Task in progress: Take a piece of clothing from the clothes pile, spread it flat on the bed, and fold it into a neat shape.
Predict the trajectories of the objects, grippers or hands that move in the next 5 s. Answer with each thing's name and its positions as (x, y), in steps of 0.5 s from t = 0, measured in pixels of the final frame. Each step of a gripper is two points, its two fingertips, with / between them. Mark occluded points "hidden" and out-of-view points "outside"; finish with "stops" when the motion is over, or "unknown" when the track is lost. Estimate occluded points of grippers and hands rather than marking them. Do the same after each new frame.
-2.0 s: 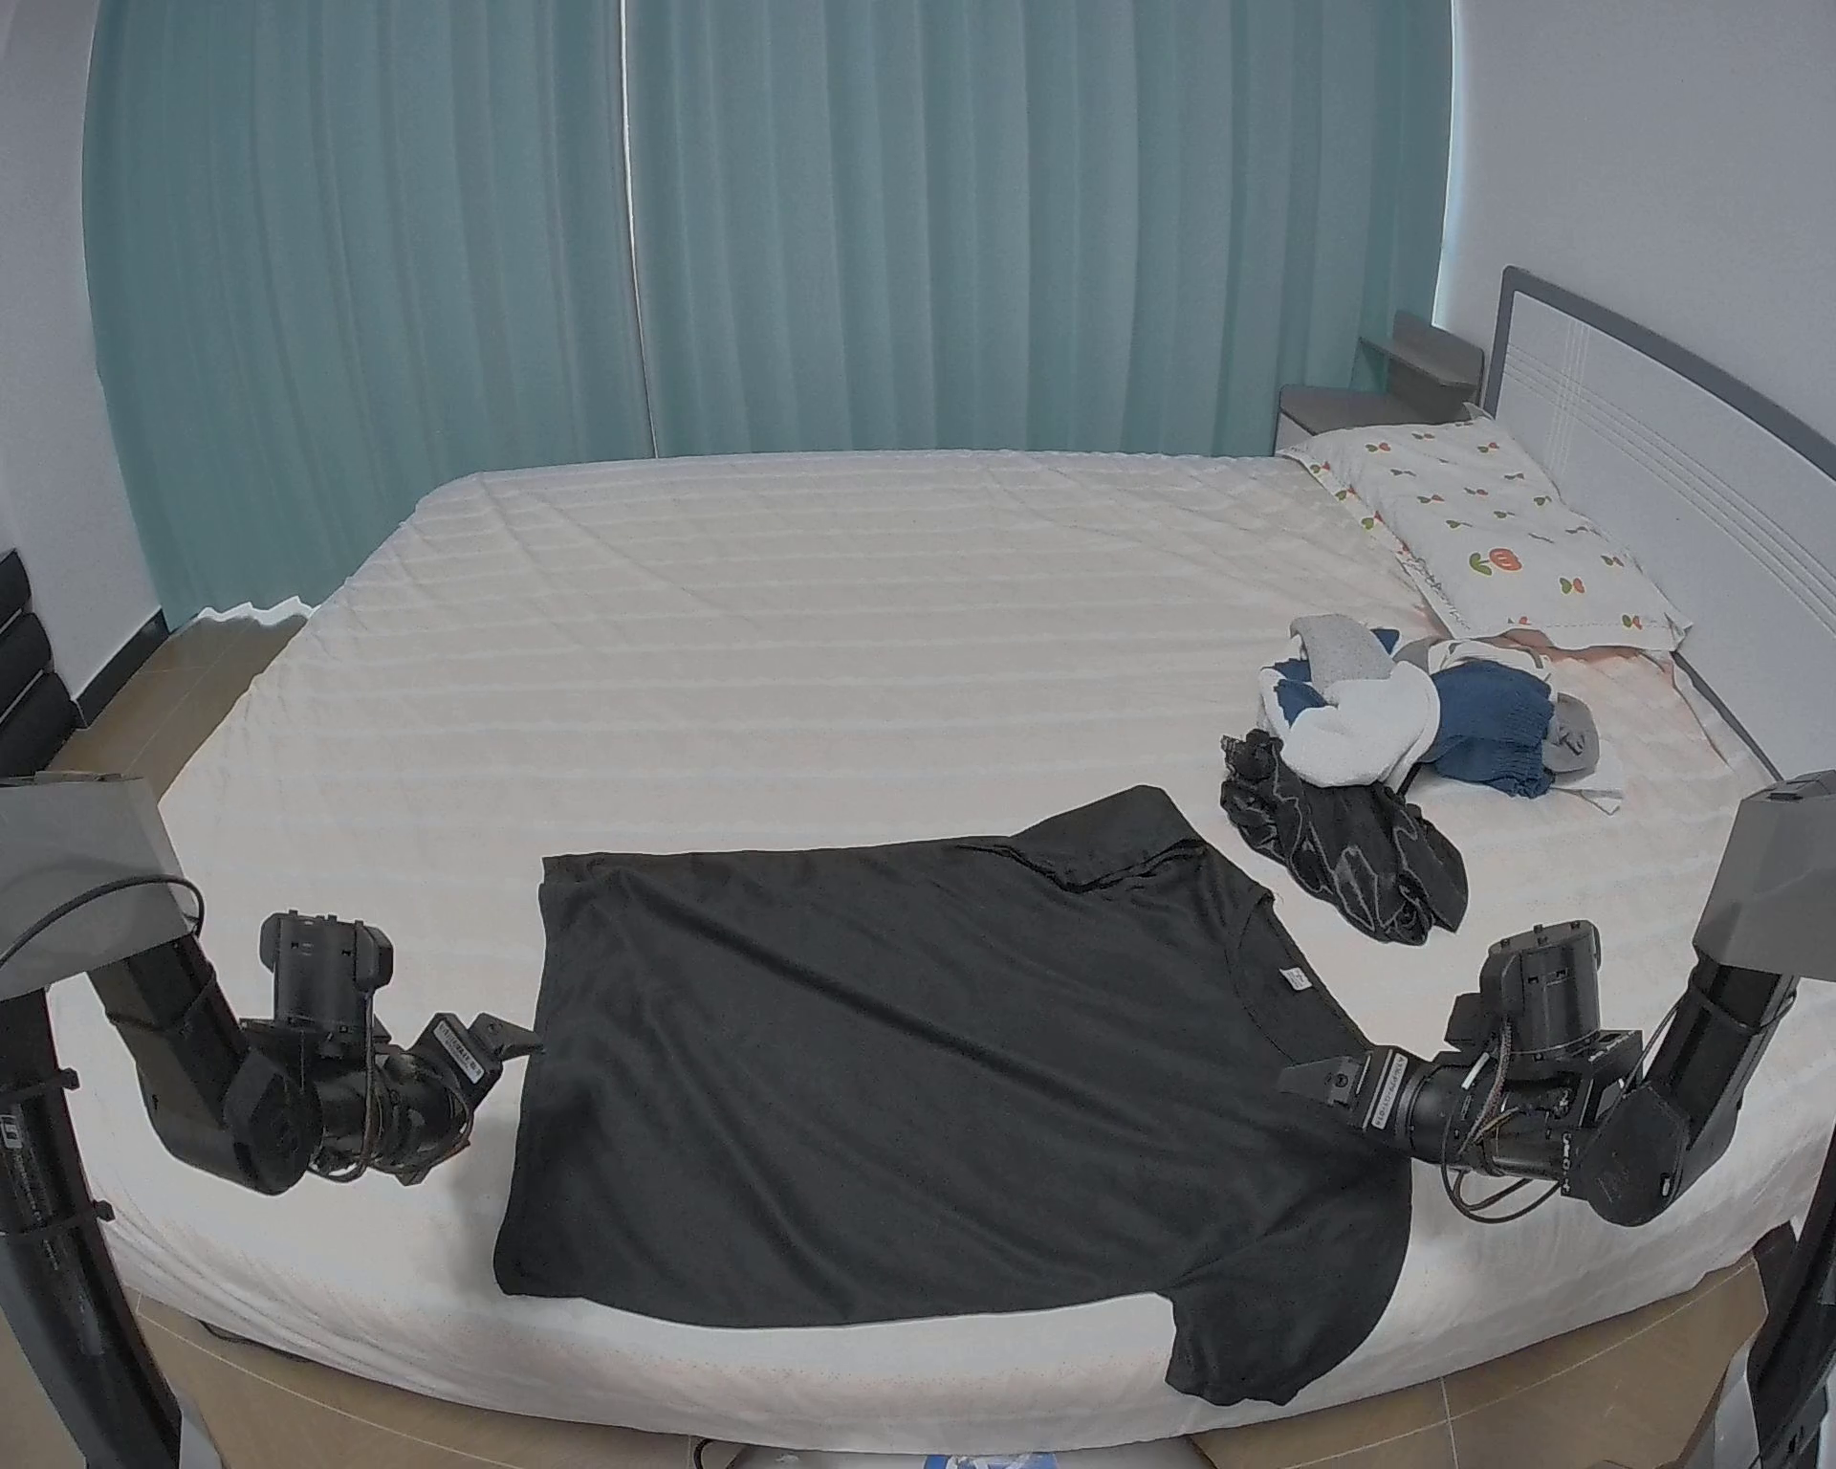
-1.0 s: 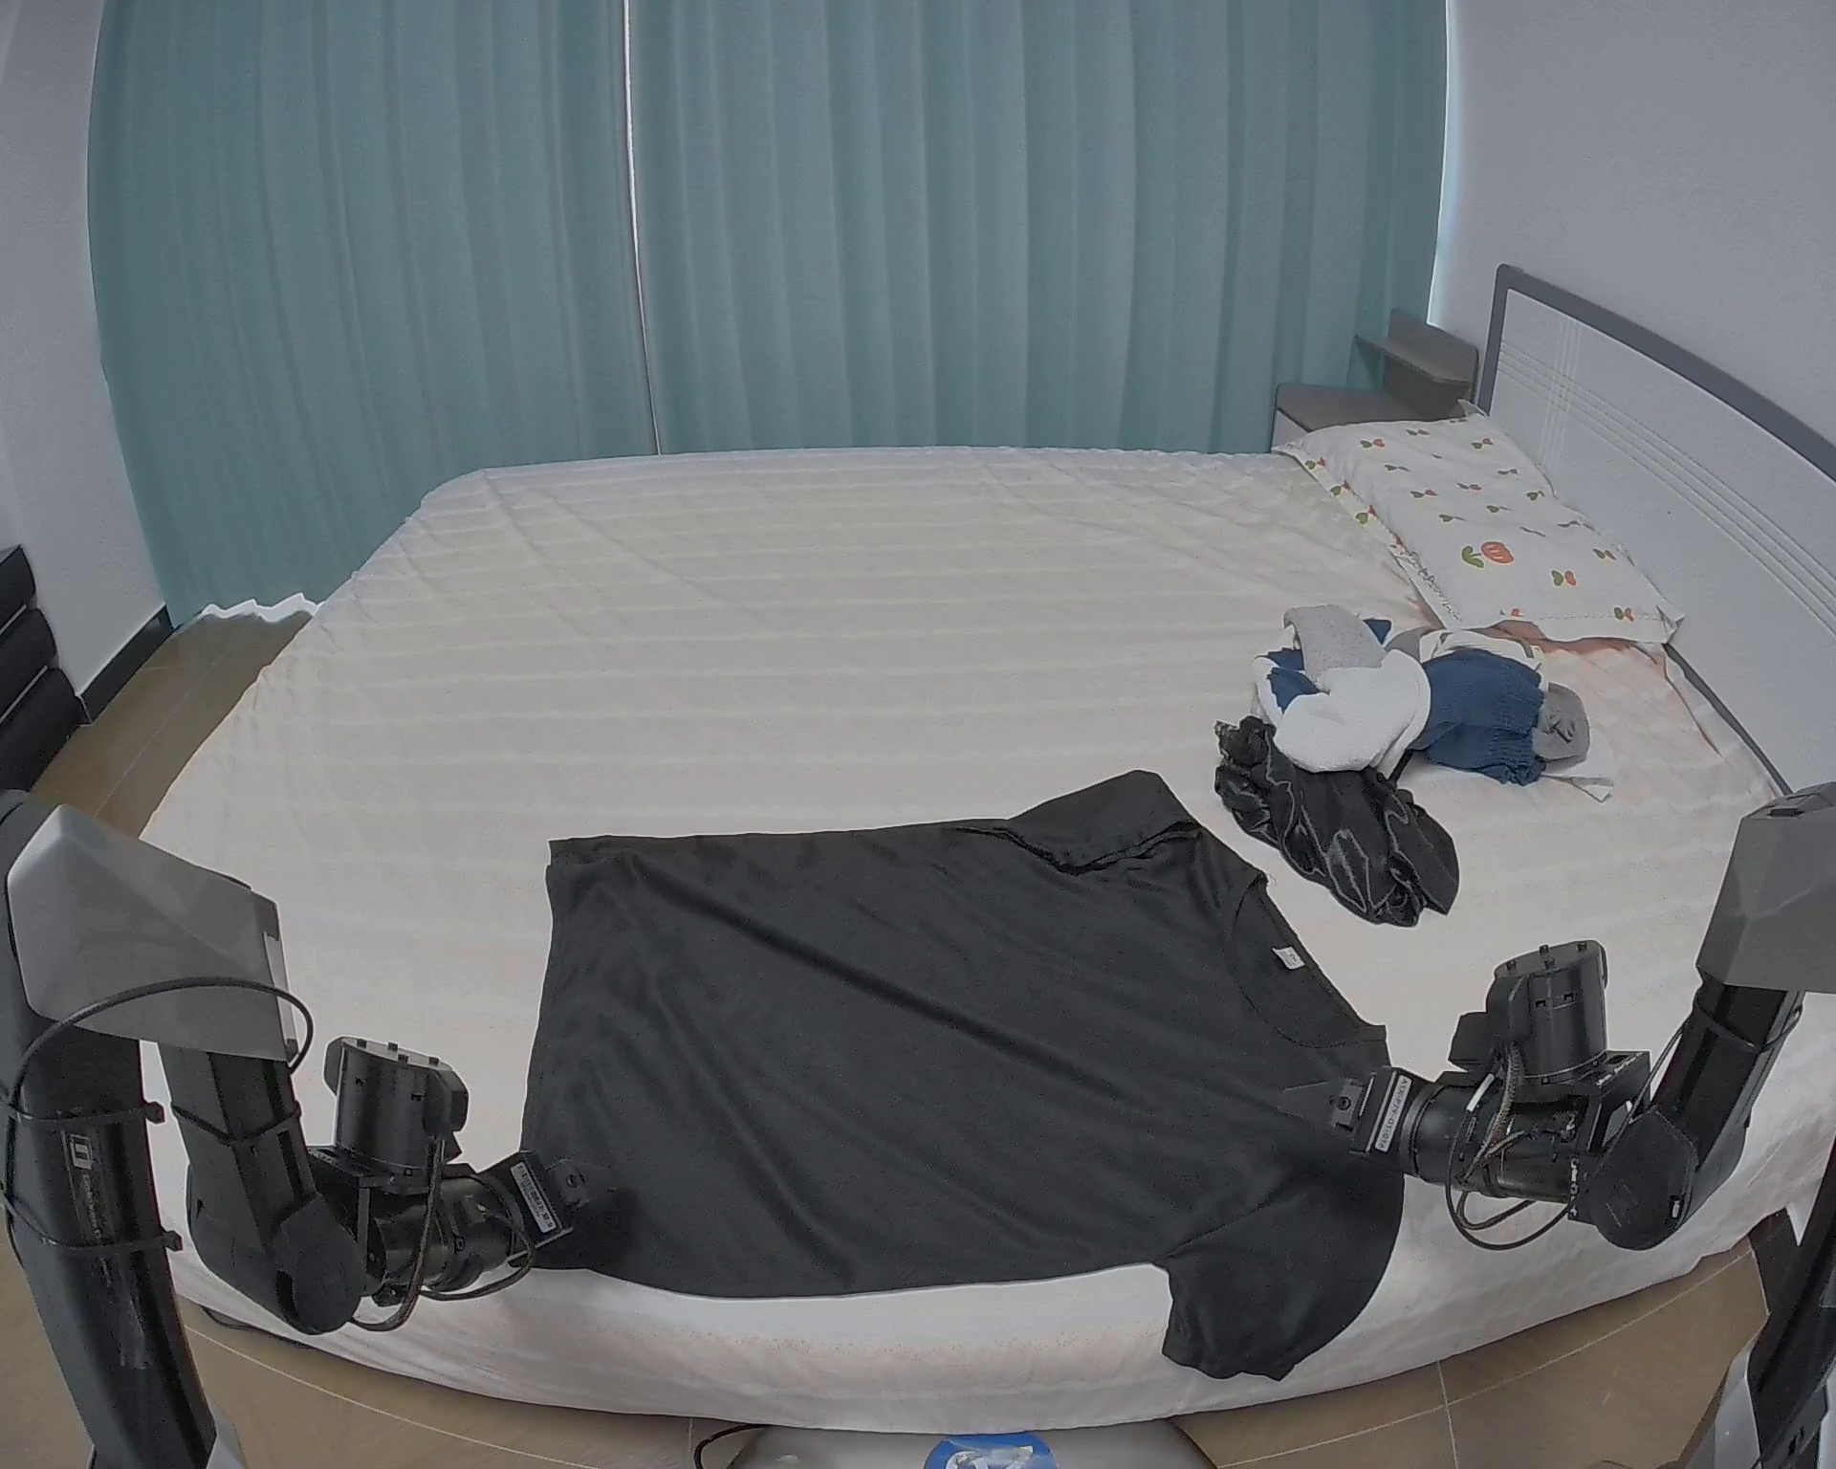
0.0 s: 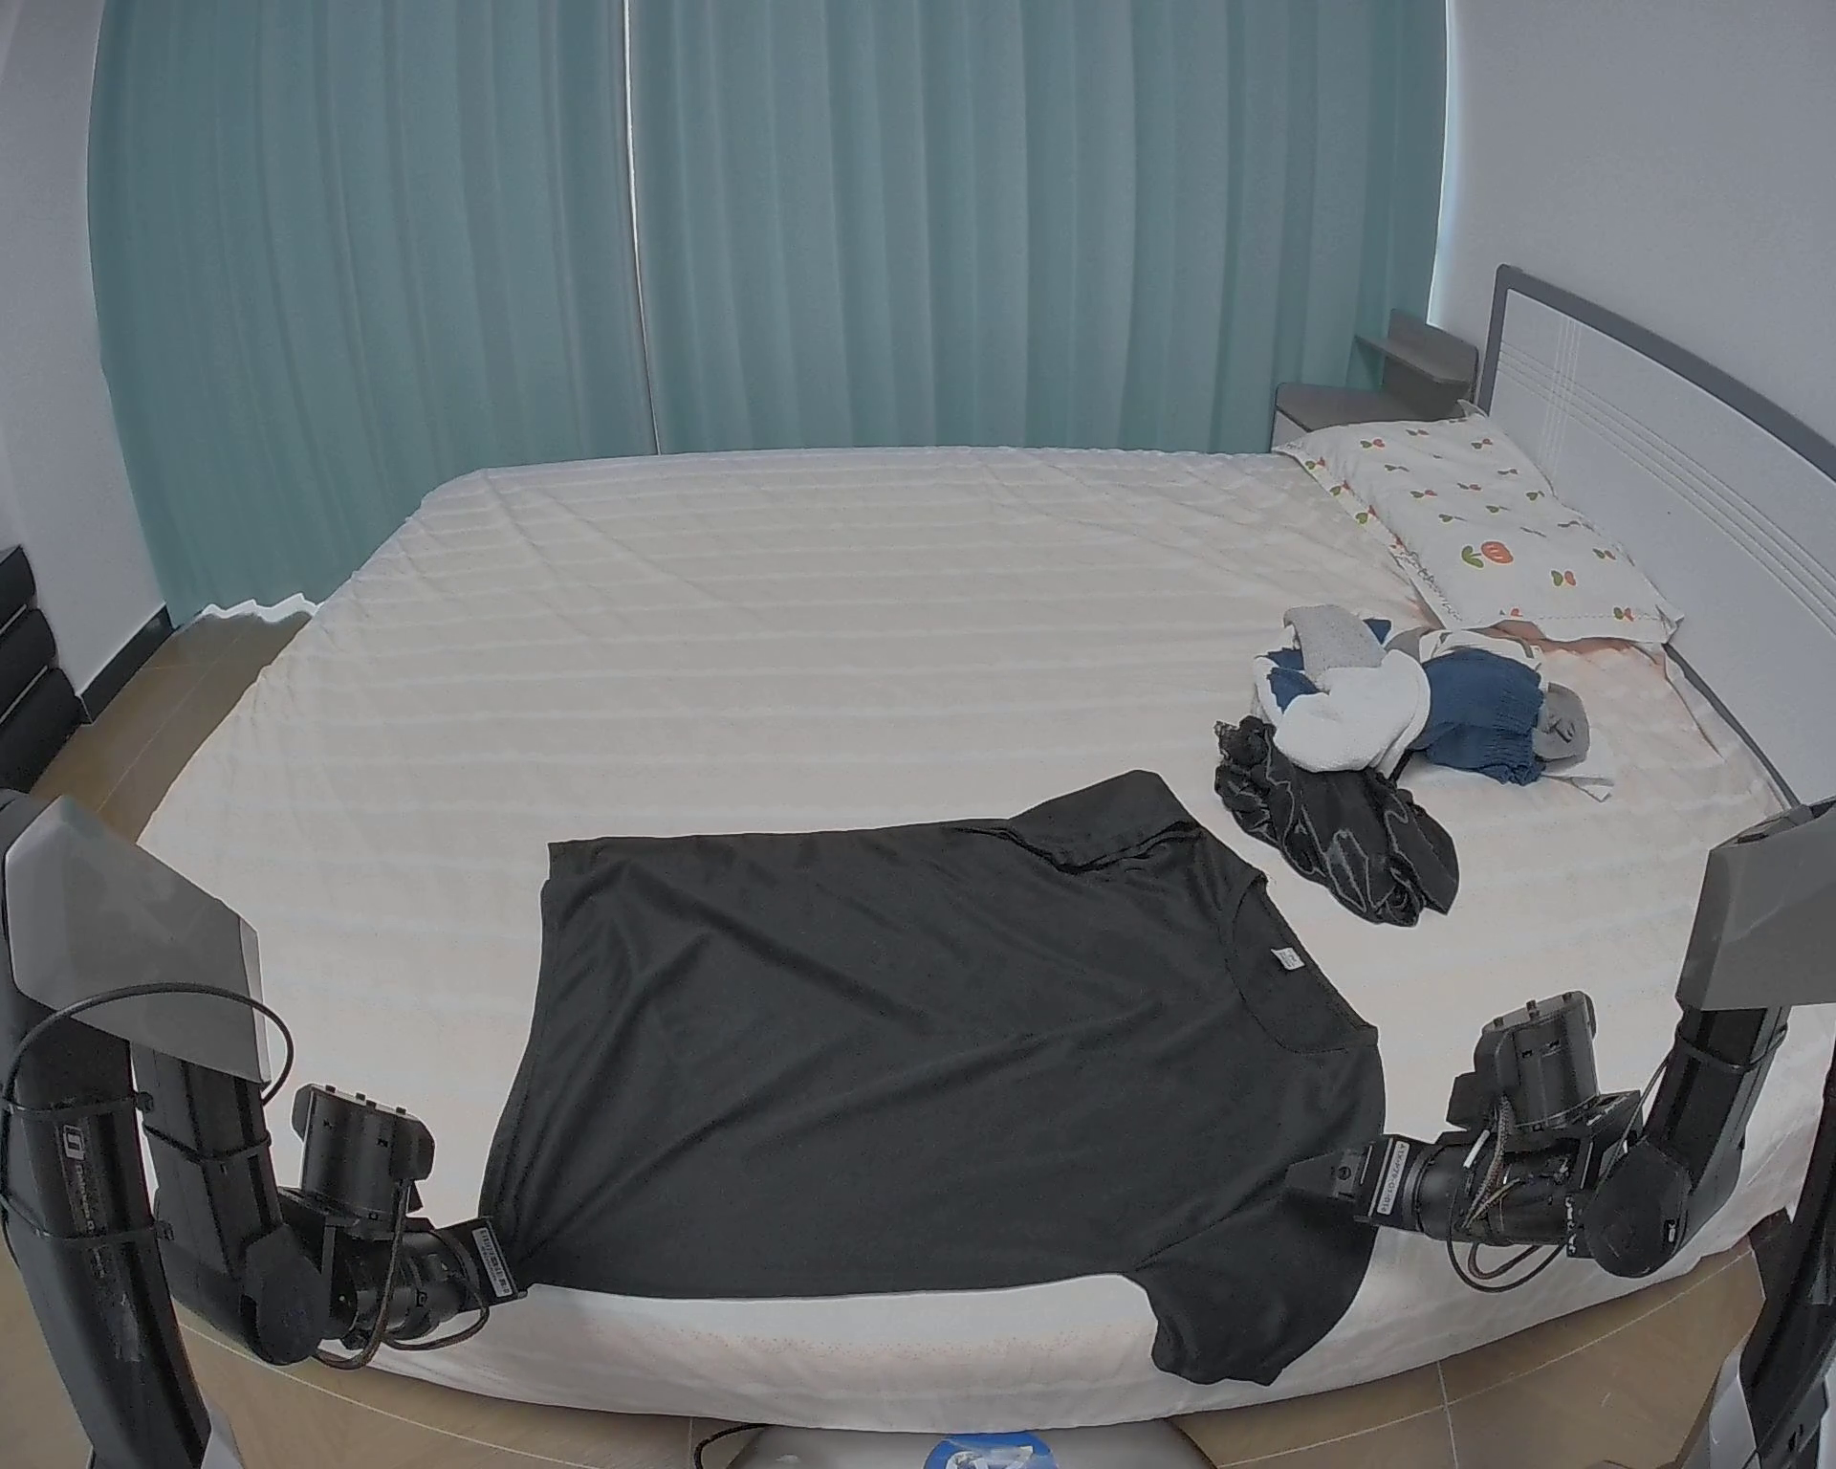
black T-shirt: (958, 1064) (958, 1064) (955, 1067) (953, 1087) (947, 1087) (950, 1086) (964, 1095) (985, 1120) (1007, 1146) stops
robot's left gripper: (492, 1267)/(498, 1266) (493, 1269)/(499, 1267) (484, 1263)/(490, 1262) (454, 1281)/(461, 1280) (399, 1270)/(513, 1250) (387, 1206)/(489, 1172) (378, 1195)/(476, 1157) (408, 1184)/(494, 1122) (430, 1177)/(513, 1108) (439, 1185)/(521, 1116) (441, 1191)/(523, 1123)
robot's right gripper: (1295, 1166)/(1397, 1193) (1318, 1193)/(1368, 1203) (1366, 1252)/(1372, 1253) (1391, 1288)/(1397, 1287) (1333, 1236)/(1441, 1242) (1315, 1103)/(1416, 1135) (1273, 1051)/(1373, 1088) (1242, 972)/(1333, 1028) (1178, 861)/(1259, 930) (1156, 849)/(1232, 919) (1142, 737)/(1208, 808)

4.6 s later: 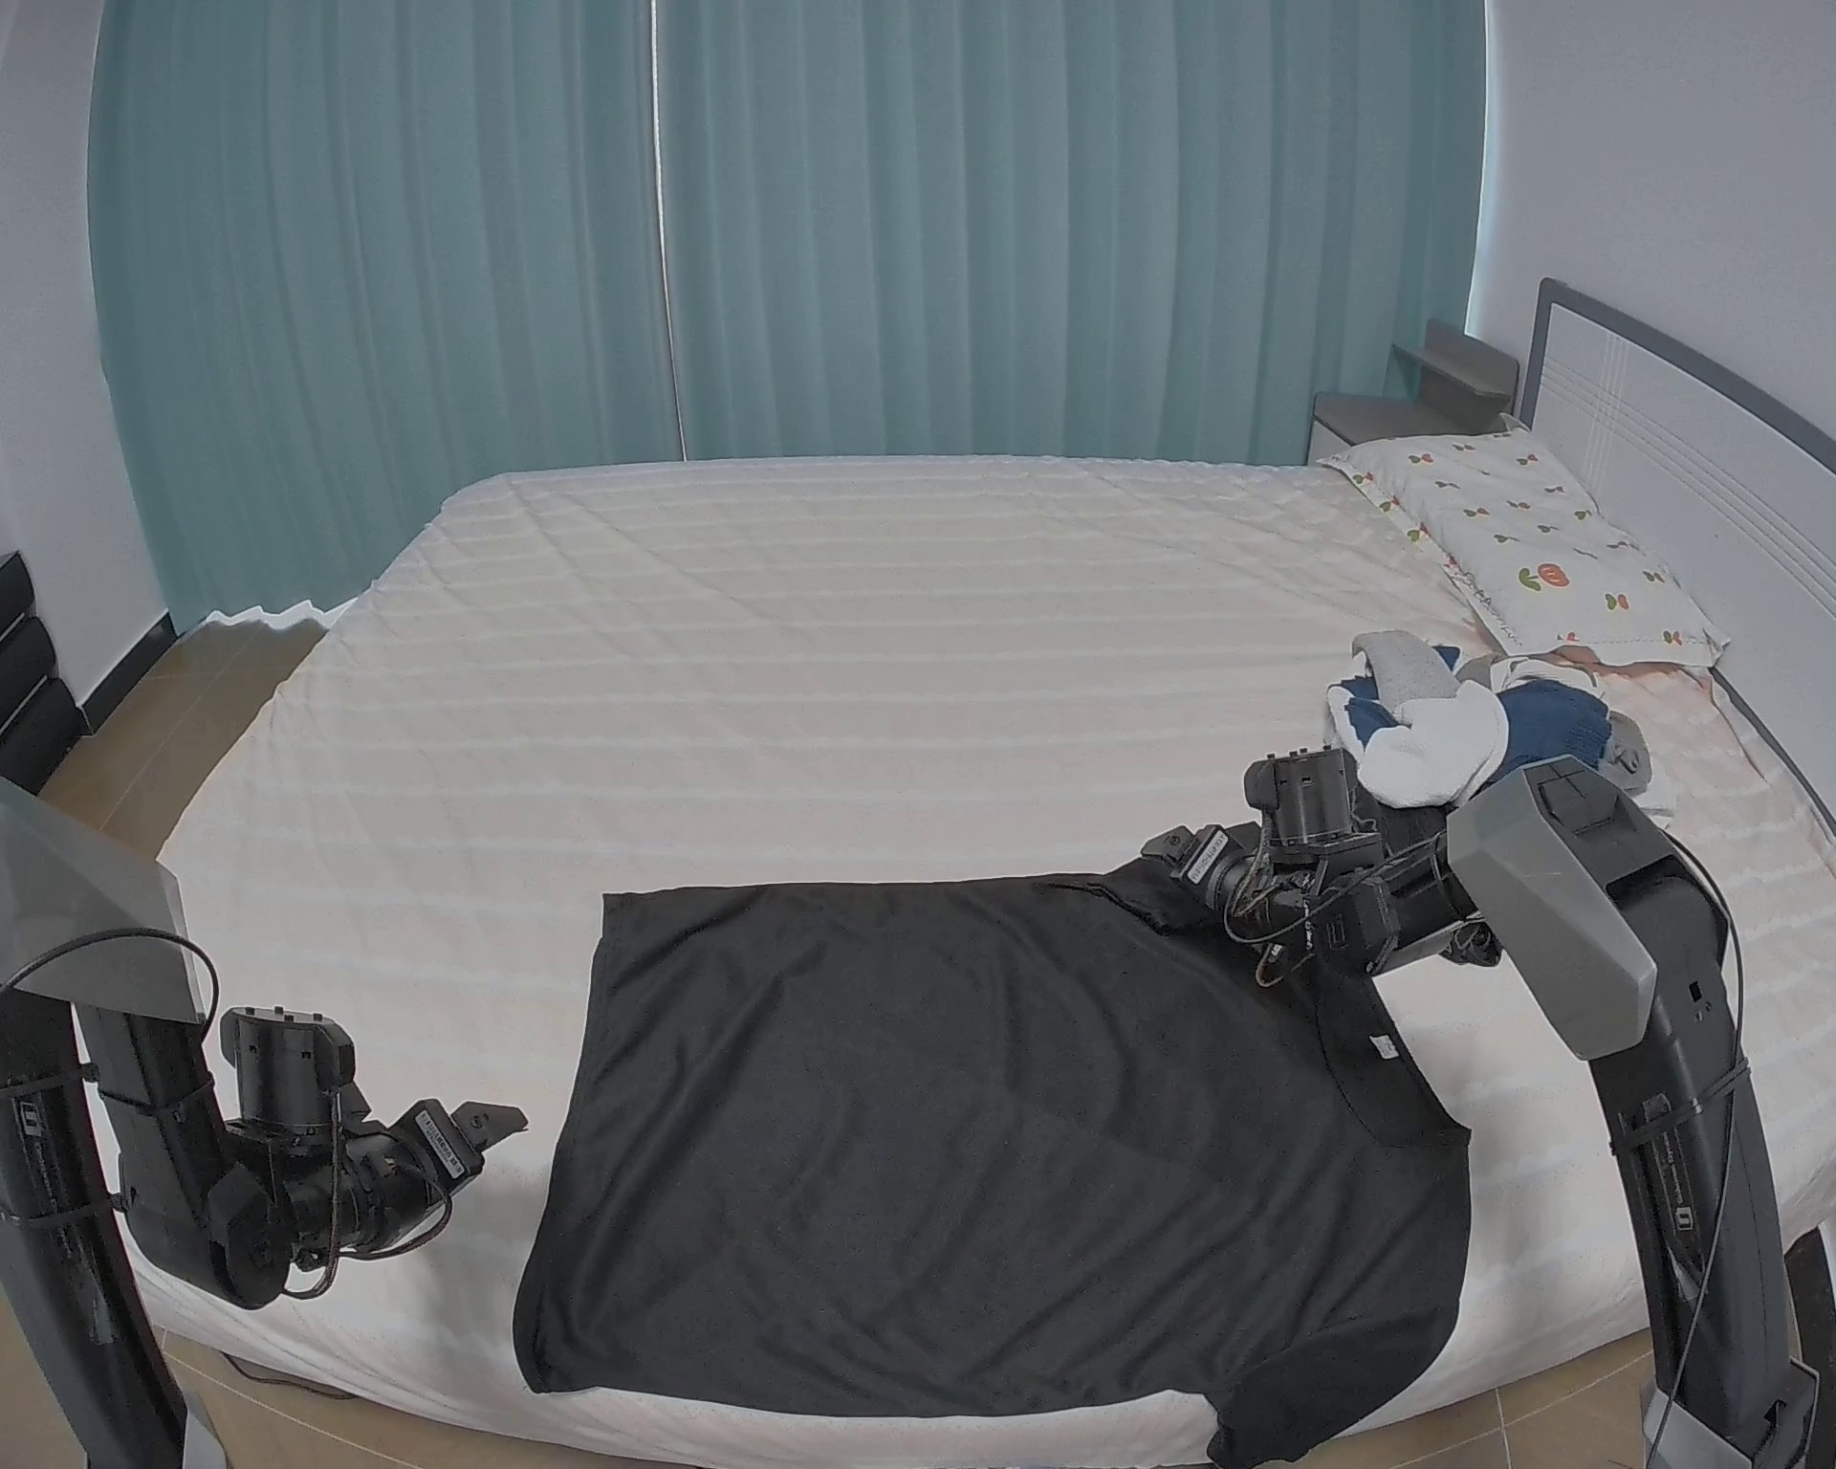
black T-shirt: (1015, 1153) (1015, 1145) (1015, 1145) (1015, 1142) (1015, 1142) (1015, 1142) (1015, 1142) (1015, 1139) (1015, 1139) (1015, 1128) (1015, 1075)
robot's left gripper: (440, 1186)/(521, 1118) (441, 1192)/(523, 1124) (442, 1197)/(523, 1128) (442, 1197)/(523, 1129) (442, 1198)/(524, 1129) (444, 1206)/(526, 1137) (447, 1210)/(529, 1143) (448, 1215)/(531, 1148) (448, 1217)/(531, 1150) (458, 1227)/(543, 1162) (484, 1255)/(572, 1194)
robot's right gripper: (1154, 843)/(1230, 913) (1144, 701)/(1205, 771) (1164, 732)/(1228, 791) (1145, 653)/(1198, 723) (1142, 751)/(1201, 824) (1128, 799)/(1184, 881) (1120, 799)/(1176, 879) (1133, 683)/(1177, 759) (1147, 690)/(1203, 760) (1223, 797)/(1289, 865) (1319, 911)/(1389, 980)

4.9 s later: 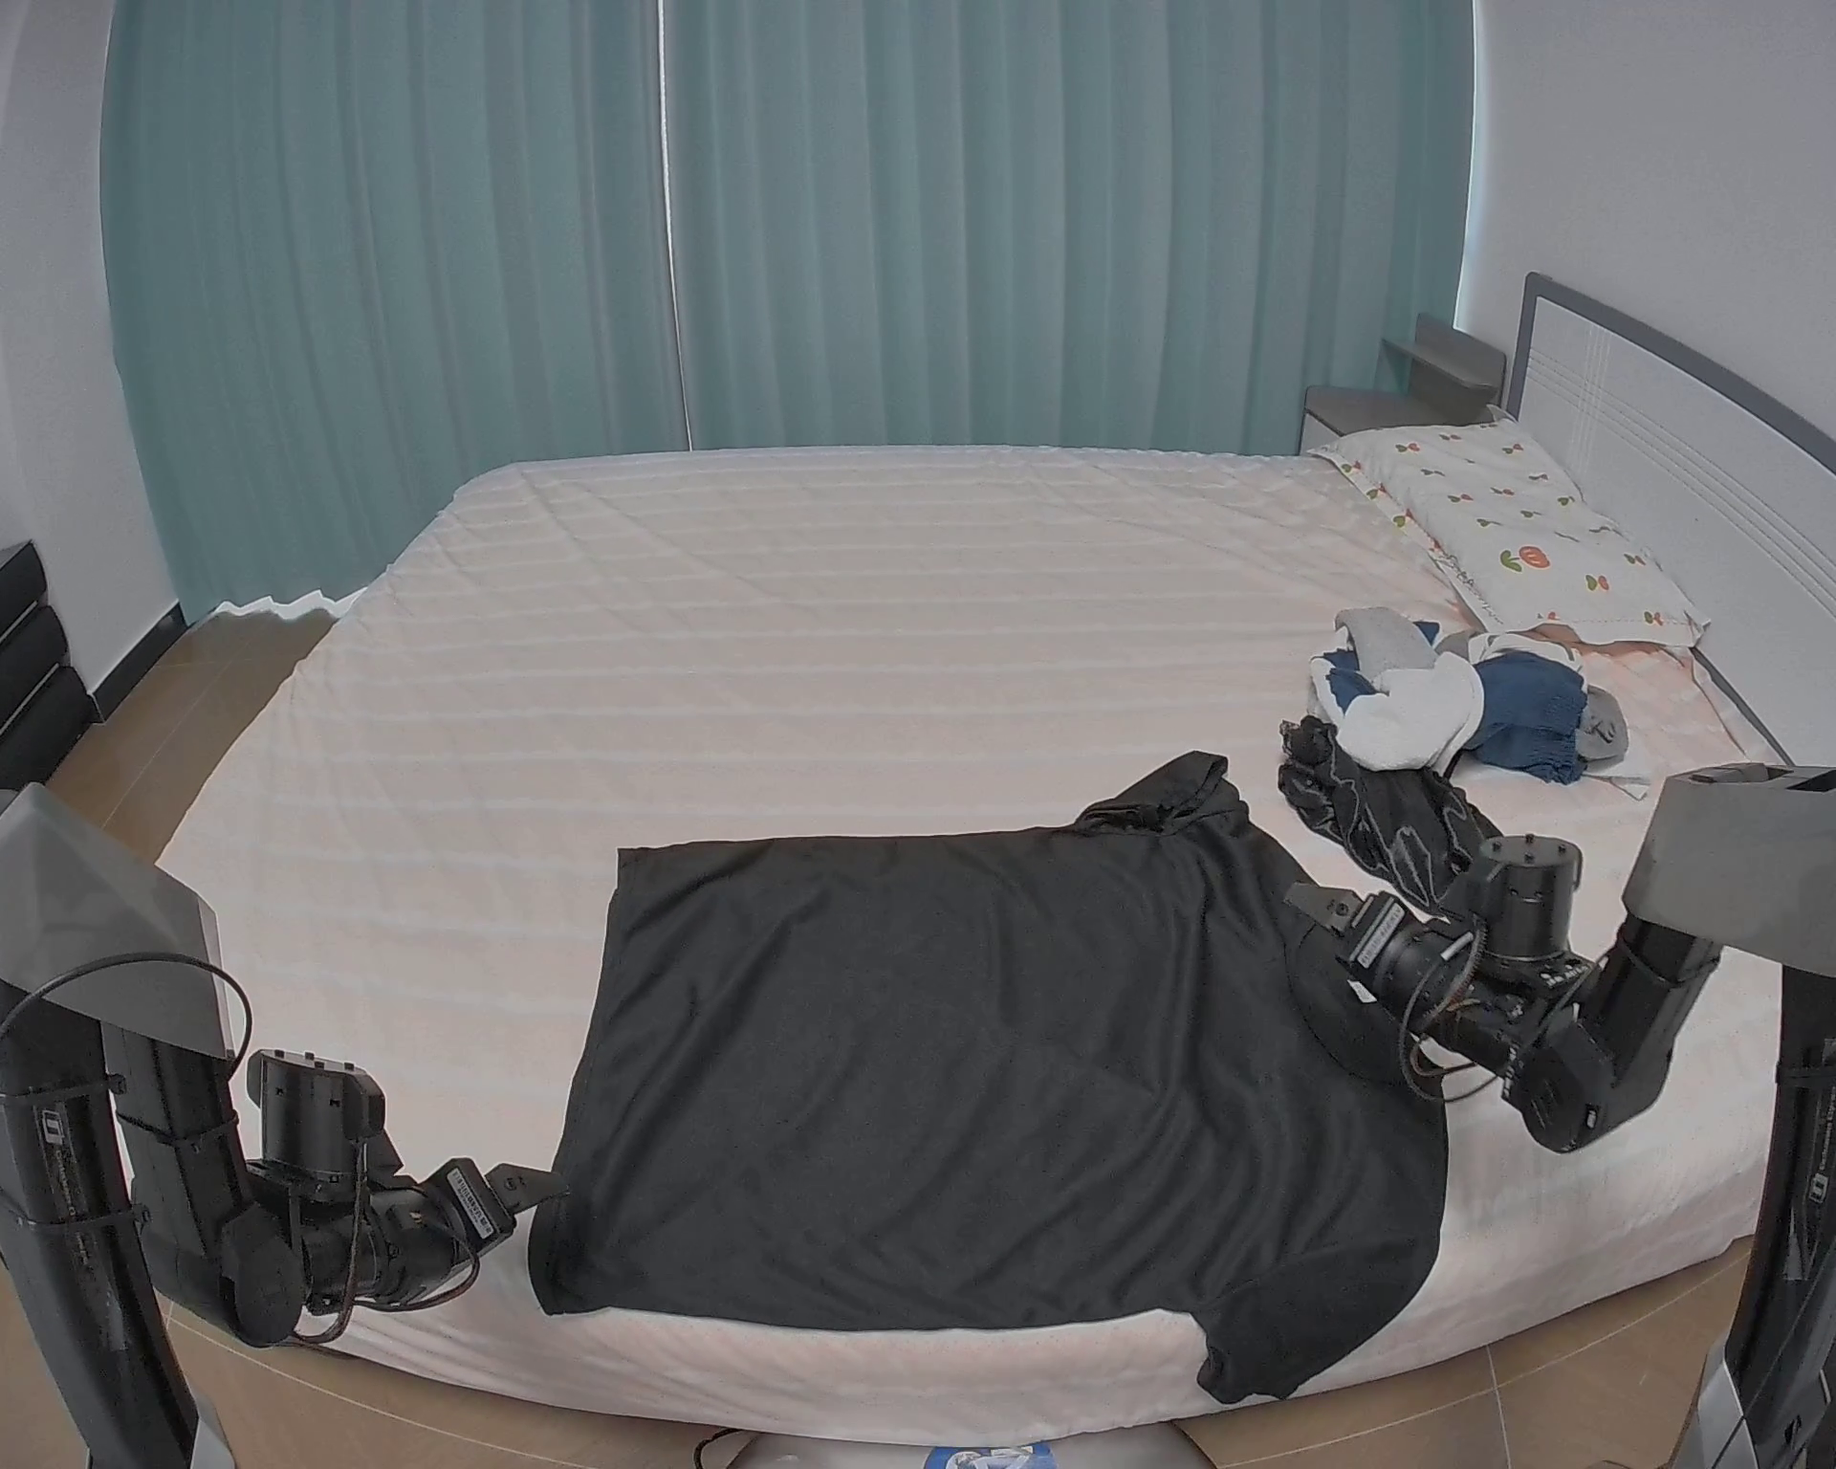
black T-shirt: (1015, 1085) (1013, 1039) stops
robot's left gripper: (476, 1247)/(563, 1184) (529, 1241)/(624, 1196) (563, 1227)/(669, 1212) (553, 1220)/(659, 1202) (595, 1223)/(601, 1221) stops
robot's right gripper: (1299, 886)/(1368, 957) (1373, 974)/(1439, 1040) (1372, 1029)/(1440, 1087) (1372, 1045)/(1442, 1101) (1375, 1125)/(1453, 1161) (1369, 1152)/(1448, 1180) (1403, 1093)/(1408, 1096) (1391, 1016)/(1401, 1020) (1393, 1070)/(1468, 1105) (1357, 1160)/(1438, 1167) (1341, 1173)/(1407, 1176)

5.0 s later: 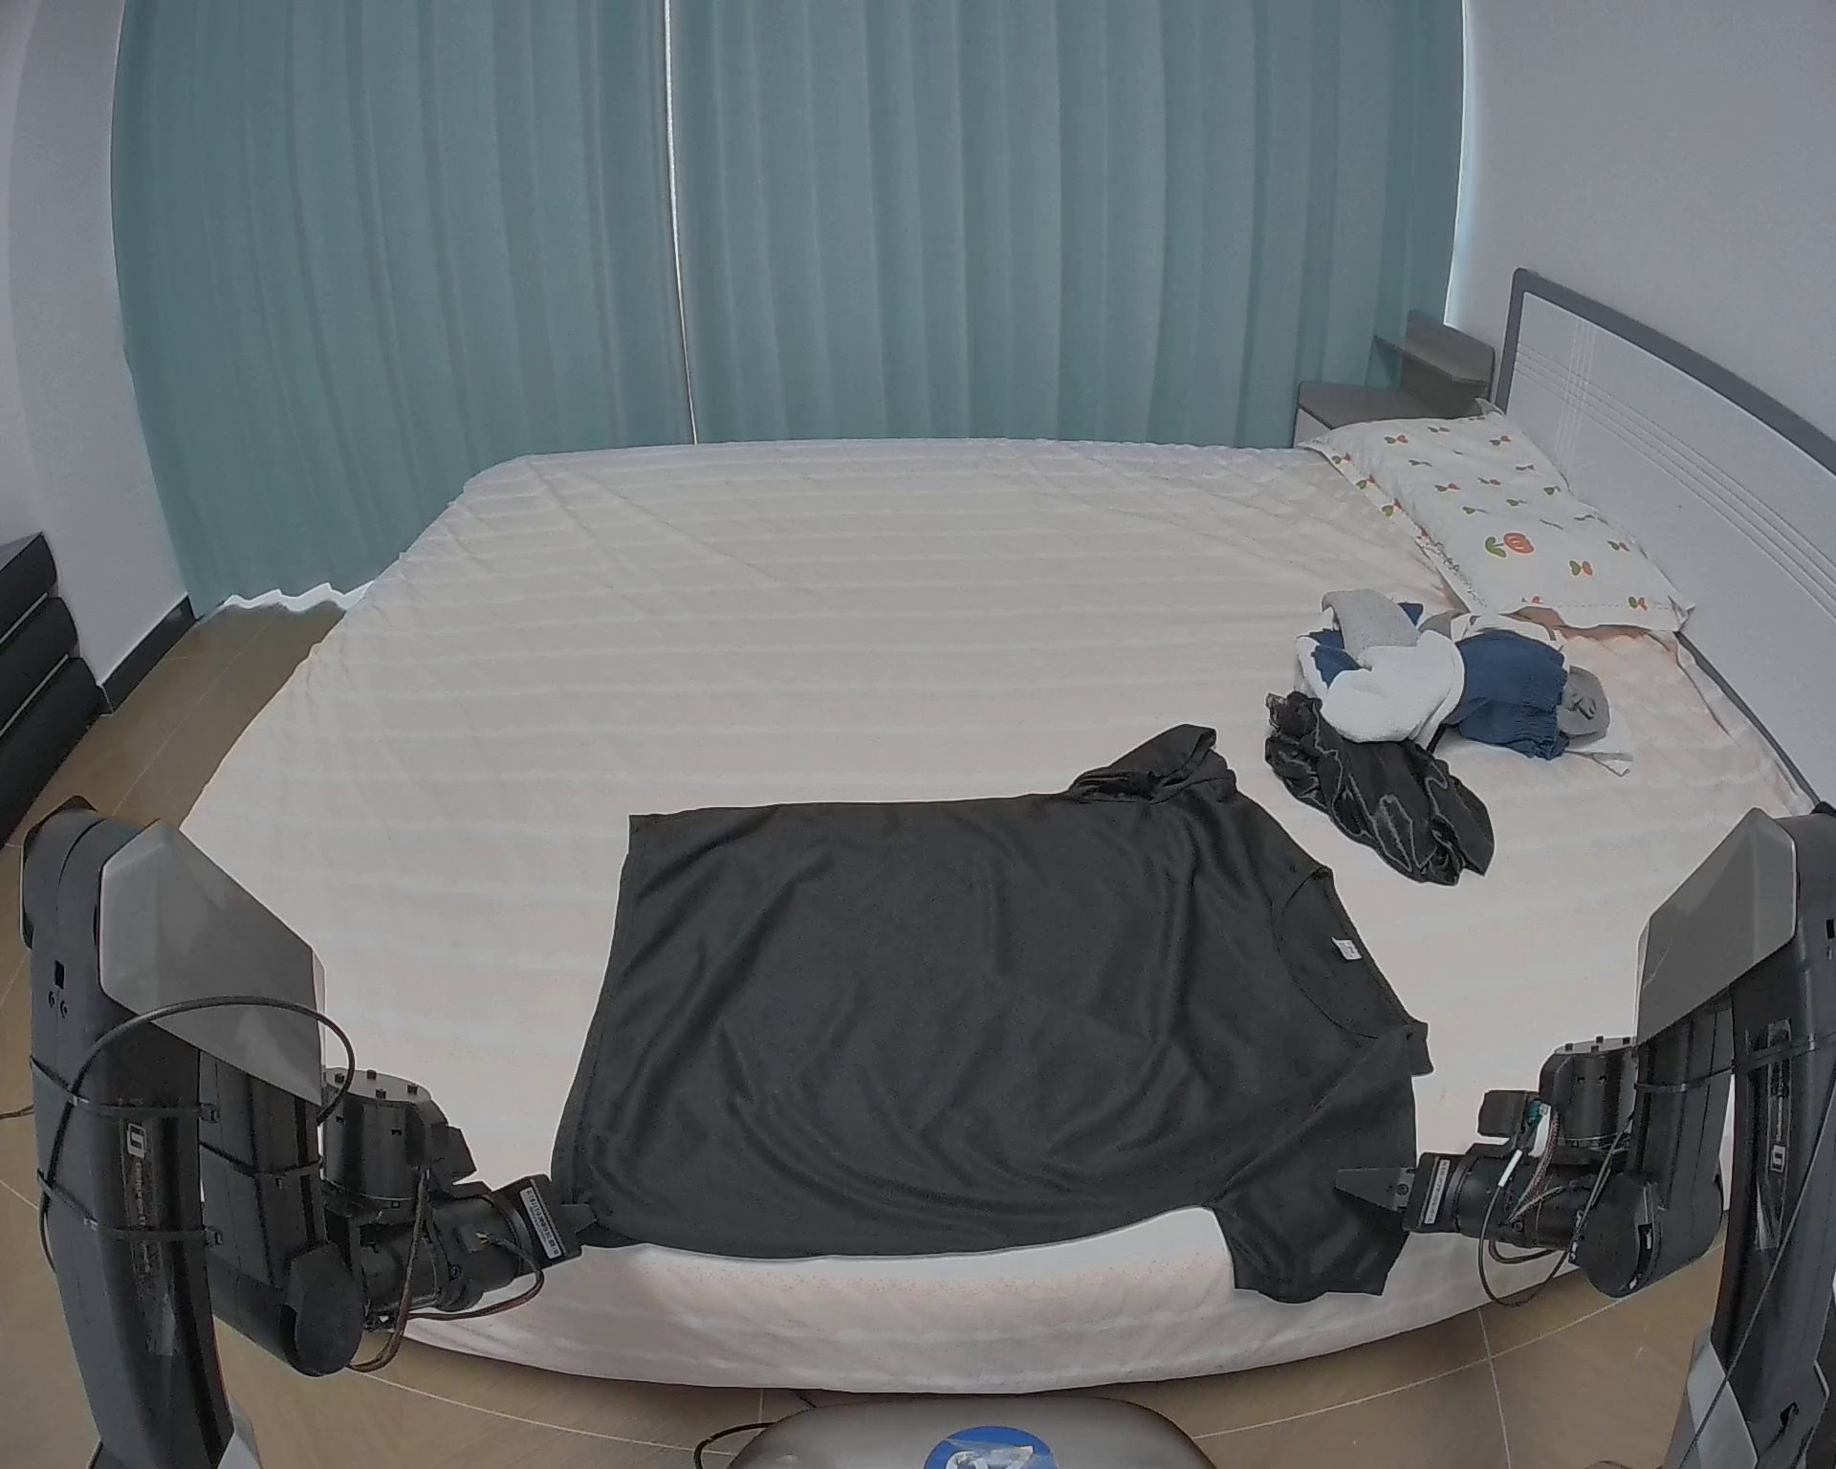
black T-shirt: (1010, 1024) (1015, 1029) (1018, 1039) (1016, 1070) (1010, 1107) (1007, 1112) (1008, 1080) (1009, 1048) stops
robot's left gripper: (586, 1214)/(591, 1212) (581, 1214)/(587, 1212) (558, 1222)/(564, 1221) (540, 1287)/(547, 1287) (524, 1353)/(531, 1354) (525, 1324)/(532, 1325) (533, 1197)/(539, 1196) (531, 1124)/(537, 1122) (510, 1176)/(517, 1175) (510, 1177)/(516, 1176) (538, 1130)/(544, 1128)
robot's right gripper: (1341, 1173)/(1407, 1176) (1419, 1185)/(1423, 1186) (1439, 1224)/(1443, 1224) (1473, 1260)/(1477, 1259) (1486, 1288)/(1490, 1288) (1500, 1254)/(1504, 1253) (1498, 1142)/(1503, 1140) (1470, 1074)/(1474, 1073) (1475, 1094)/(1479, 1093) (1479, 1084)/(1483, 1084) (1454, 1052)/(1459, 1051)

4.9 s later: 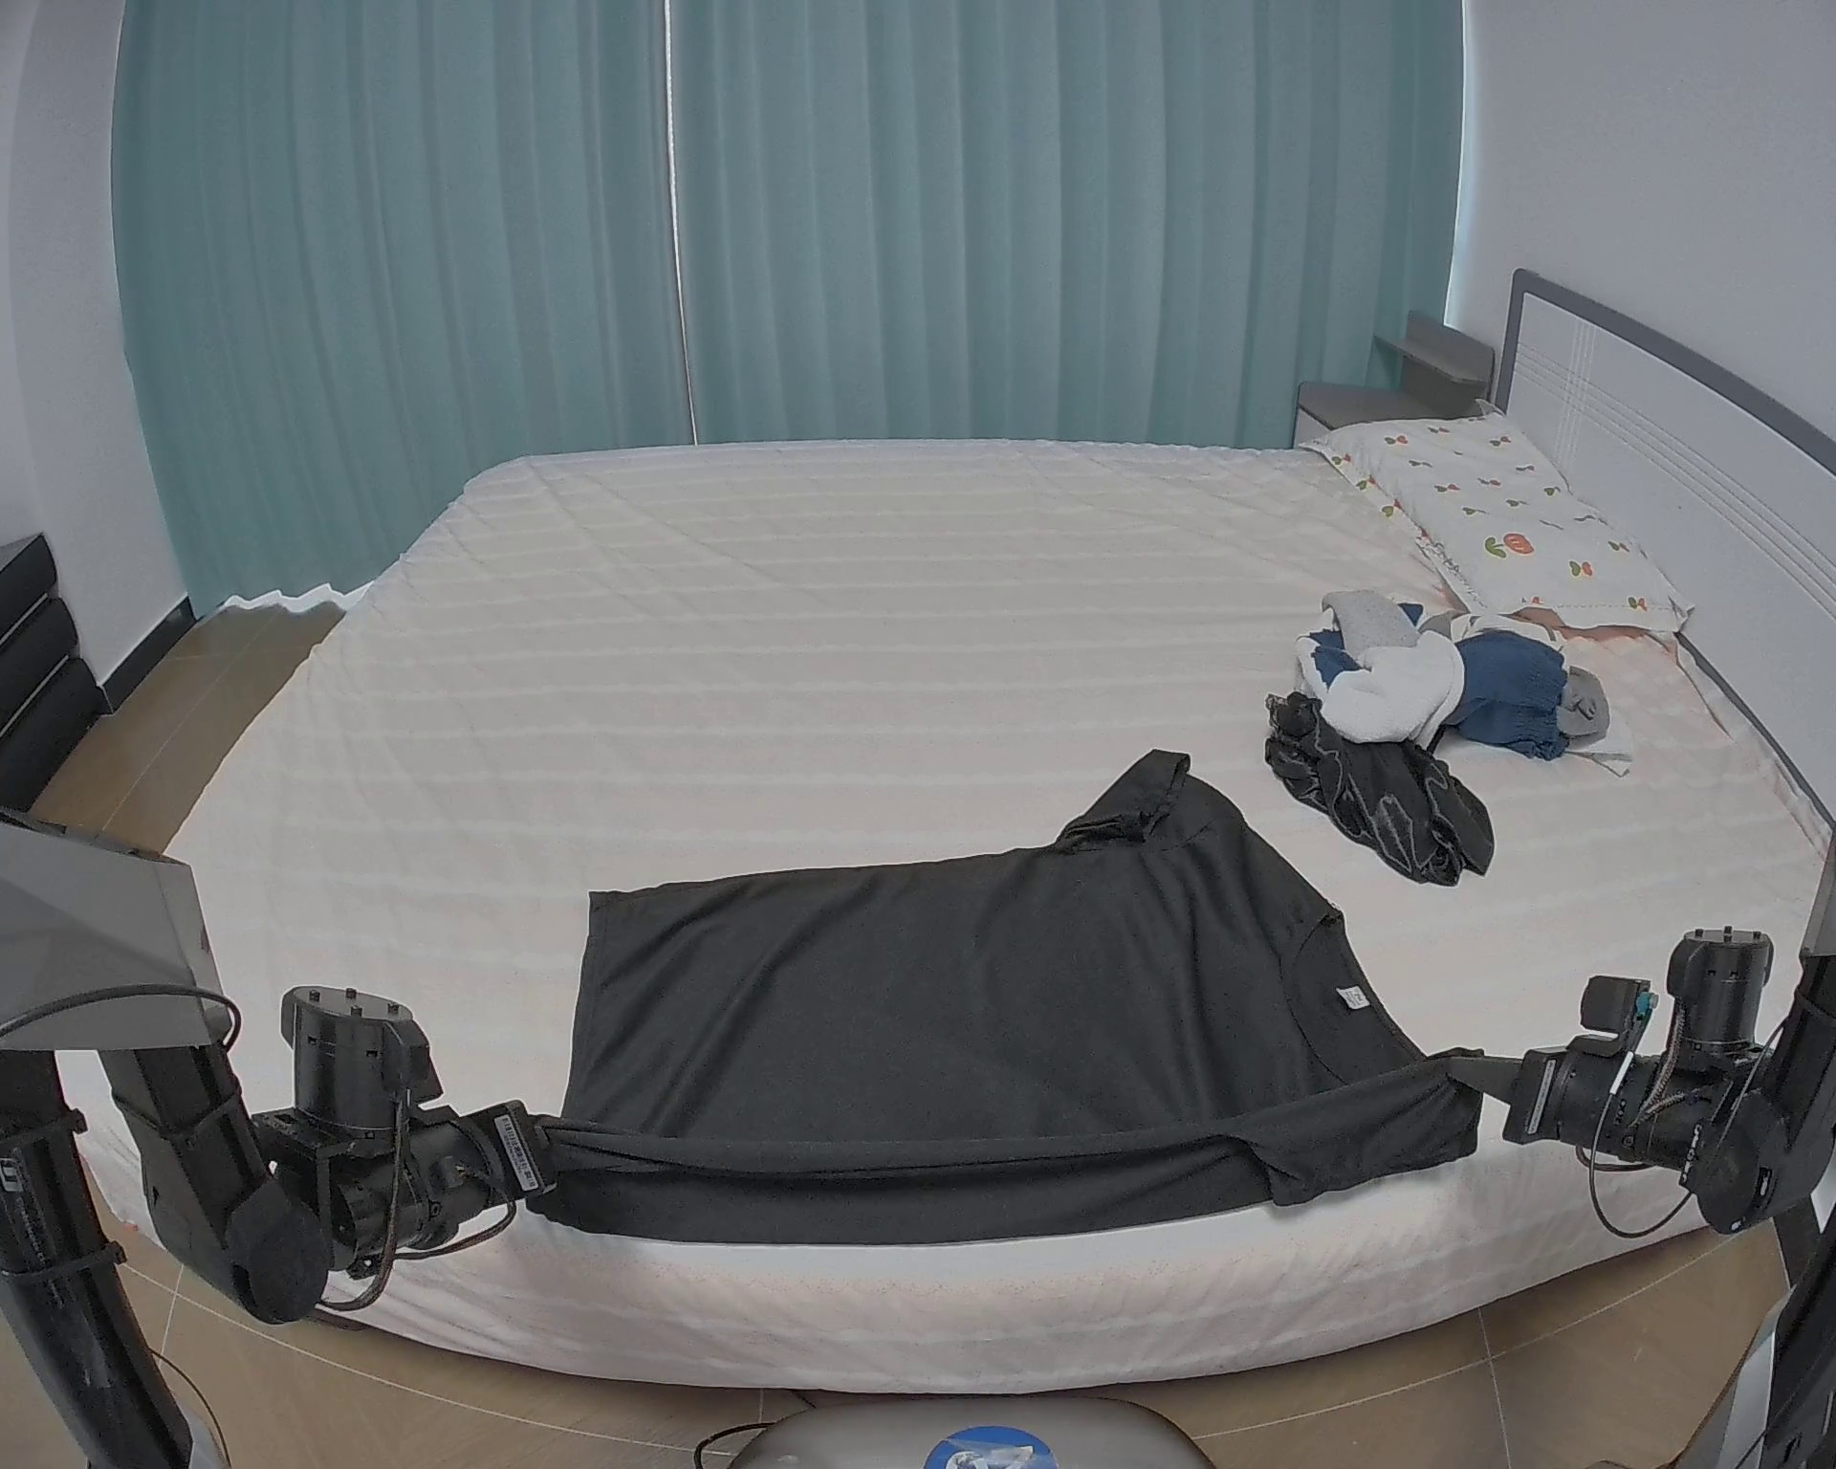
robot's left gripper: (533, 1136)/(540, 1134) (547, 1109)/(553, 1107) (567, 1088)/(573, 1086) (532, 1100)/(613, 1040) (525, 1053)/(607, 969) (618, 1105)/(704, 1022) (647, 1127)/(739, 1049) (626, 1065)/(705, 977) (562, 1012)/(622, 913) (560, 1059)/(637, 980) (583, 1076)/(667, 1008)
robot's right gripper: (1459, 1057)/(1463, 1057) (1435, 1037)/(1438, 1037) (1412, 1041)/(1416, 1042) (1372, 1044)/(1429, 1054) (1412, 971)/(1485, 1001) (1390, 990)/(1463, 1036) (1377, 1013)/(1451, 1059) (1370, 1019)/(1445, 1063) (1367, 1030)/(1443, 1073) (1364, 1039)/(1439, 1082) (1352, 1046)/(1429, 1087)

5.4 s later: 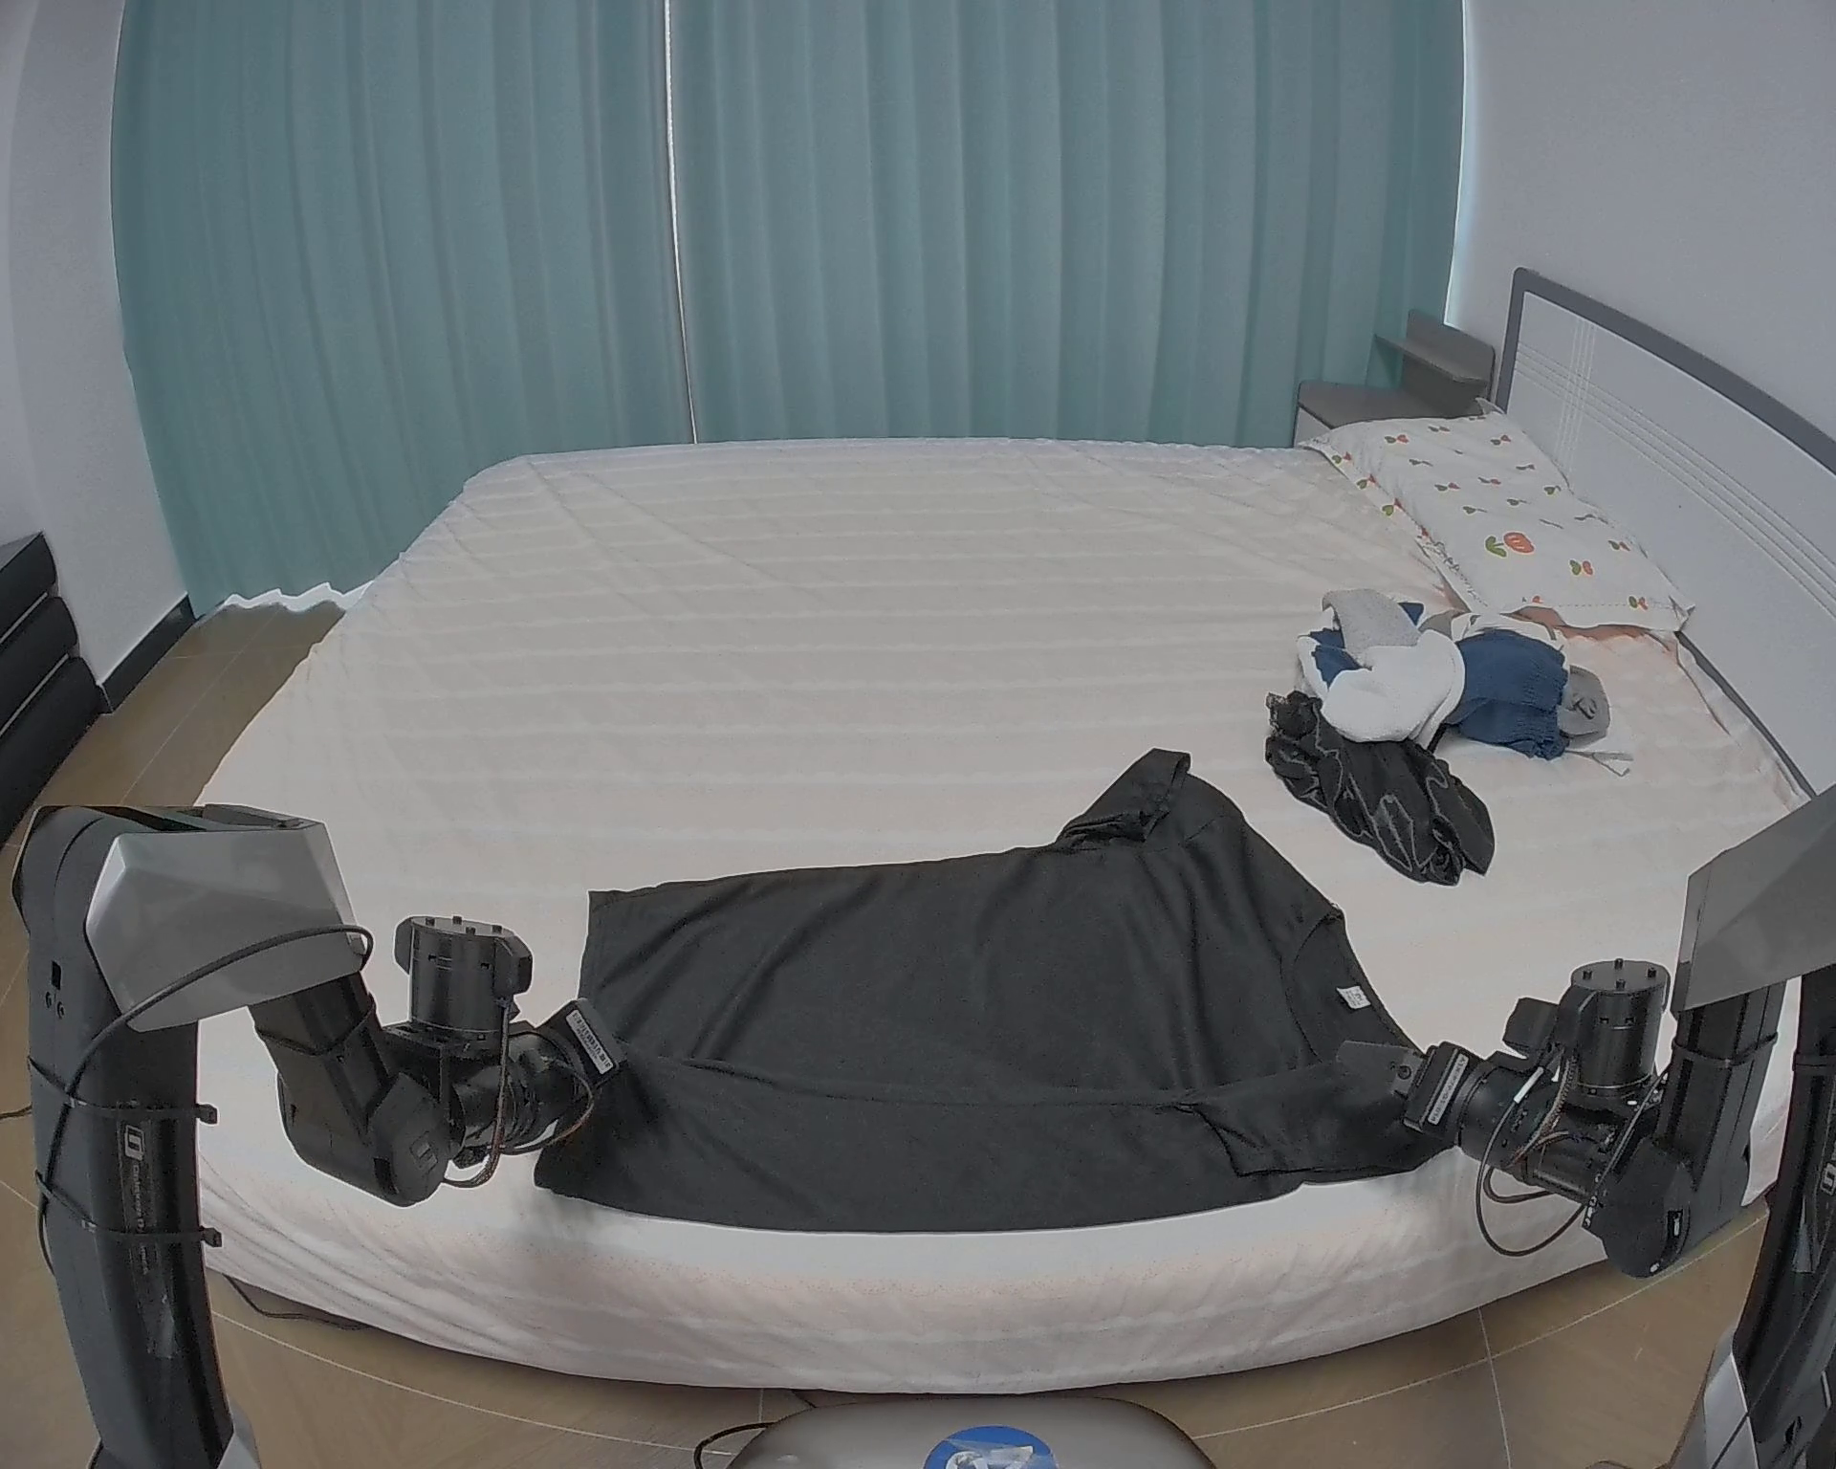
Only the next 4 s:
robot's left gripper: (608, 1053)/(613, 1049) (586, 1068)/(591, 1064) (582, 1065)/(587, 1061) (581, 1067)/(586, 1062) (575, 1075)/(580, 1070) (556, 1079)/(561, 1075) (569, 1071)/(573, 1067) (529, 1112)/(612, 1035) (504, 1090)/(580, 1002)
robot's right gripper: (1349, 1043)/(1427, 1083) (1345, 1015)/(1420, 1051) (1329, 1008)/(1403, 1039) (1347, 1032)/(1357, 1036) (1371, 1011)/(1375, 1013) (1369, 983)/(1372, 985) (1354, 986)/(1358, 988) (1326, 960)/(1392, 1001) (1343, 932)/(1409, 975)

